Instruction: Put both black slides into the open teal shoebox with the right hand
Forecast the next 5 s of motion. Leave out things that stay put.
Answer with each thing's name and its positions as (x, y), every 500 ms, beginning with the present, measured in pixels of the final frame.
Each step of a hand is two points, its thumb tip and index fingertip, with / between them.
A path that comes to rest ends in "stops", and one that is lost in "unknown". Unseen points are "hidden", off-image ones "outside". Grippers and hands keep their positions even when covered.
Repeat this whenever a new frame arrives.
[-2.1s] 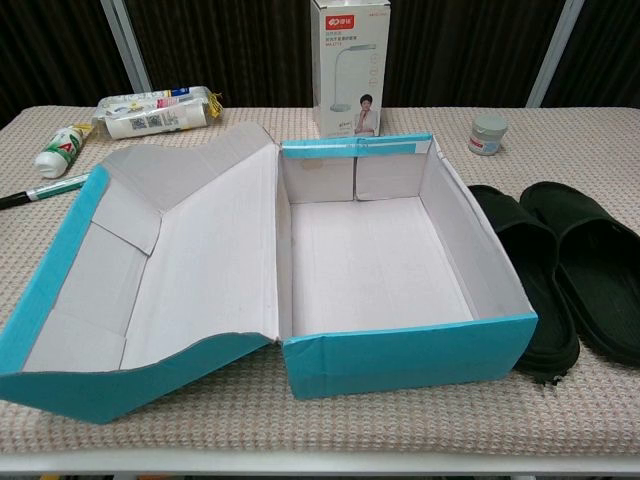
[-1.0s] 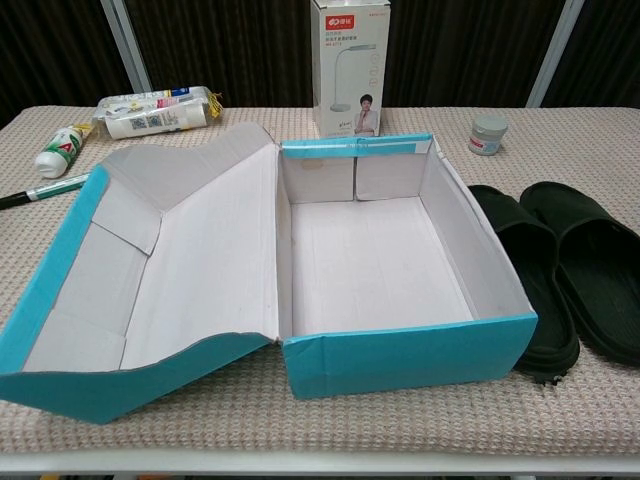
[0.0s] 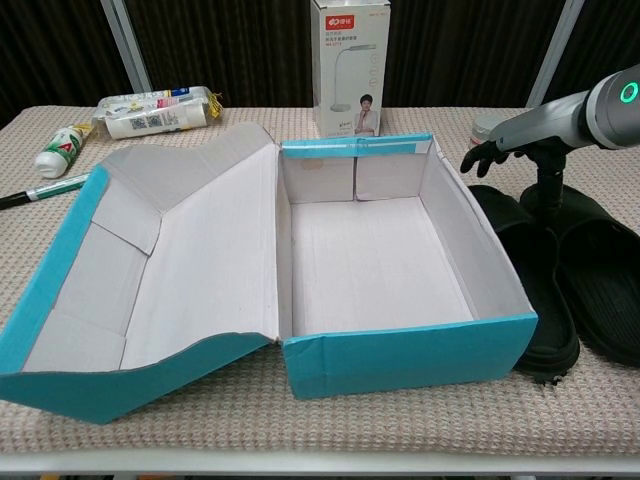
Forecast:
black slide sandal: (522, 278) (522, 278) (522, 278) (524, 278) (524, 250) (543, 187) (492, 158) (413, 161) (356, 178) (336, 199) (316, 214)
black and silver robot hand: (545, 224)/(463, 170) (526, 230)/(453, 168) (518, 236)/(449, 174) (520, 231)/(453, 165) (536, 200)/(461, 142) (558, 131)/(497, 66) (510, 92)/(445, 24) (431, 96)/(377, 16) (373, 122)/(334, 39) (351, 147)/(318, 67) (333, 164)/(294, 86)

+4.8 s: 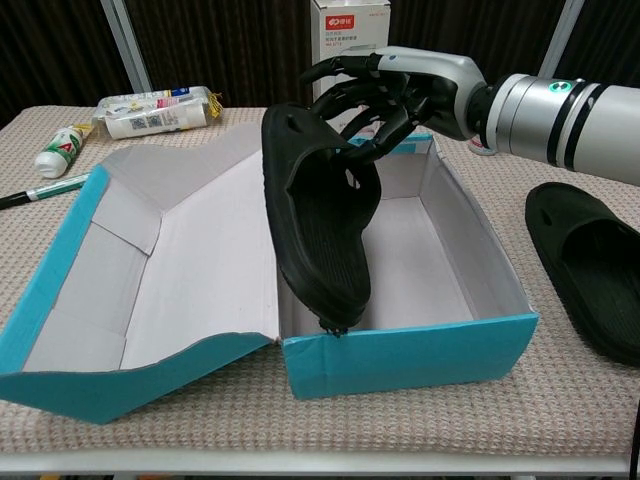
black slide sandal: (320, 210) (309, 220) (307, 235) (311, 248) (319, 254) (324, 253) (332, 247) stops
black and silver robot hand: (335, 158)/(301, 79) (329, 172)/(284, 97) (333, 185)/(288, 113) (339, 203)/(297, 137) (344, 220)/(305, 150) (347, 228)/(309, 152) (354, 232)/(312, 156) (355, 236)/(311, 156) (359, 232)/(310, 139) (396, 197)/(340, 98) (484, 150)/(424, 46)

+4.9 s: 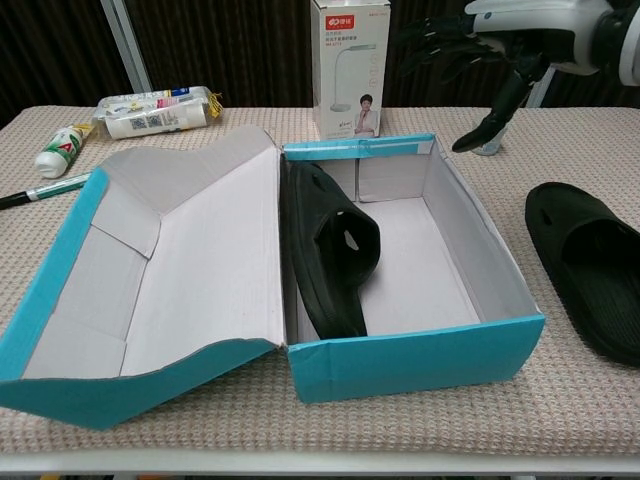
black slide sandal: (597, 271) (597, 271) (597, 271) (597, 271) (597, 271) (596, 272) (593, 269) (587, 225) (557, 158) (496, 122) (453, 171)
black and silver robot hand: (454, 149)/(393, 40) (604, 156)/(547, 70) (612, 197)/(556, 117) (615, 232)/(559, 158) (600, 240)/(537, 172) (601, 233)/(540, 181) (599, 224)/(543, 182) (598, 173)/(540, 136) (578, 98)/(513, 60) (524, 59)/(453, 12) (481, 113)/(413, 63)

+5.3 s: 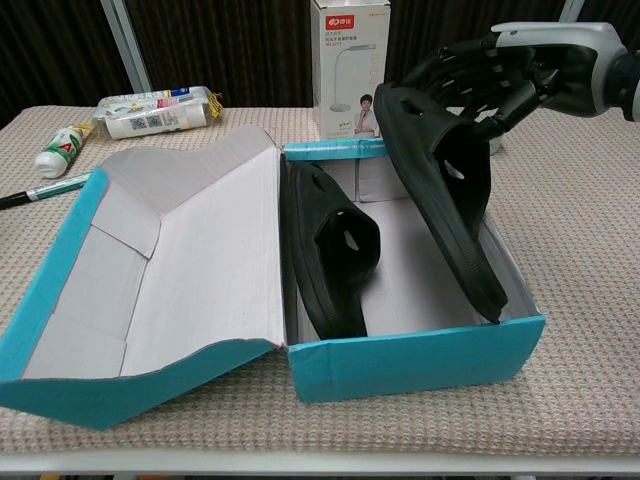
black slide sandal: (441, 193) (438, 205) (429, 215) (426, 224) (418, 240) (415, 248) stops
black and silver robot hand: (468, 135)/(402, 86) (463, 151)/(396, 105) (453, 167)/(392, 121) (450, 180)/(384, 138) (442, 192)/(375, 152) (443, 206)/(376, 165) (439, 220)/(376, 161) (433, 222)/(376, 131) (459, 162)/(404, 63) outside outside

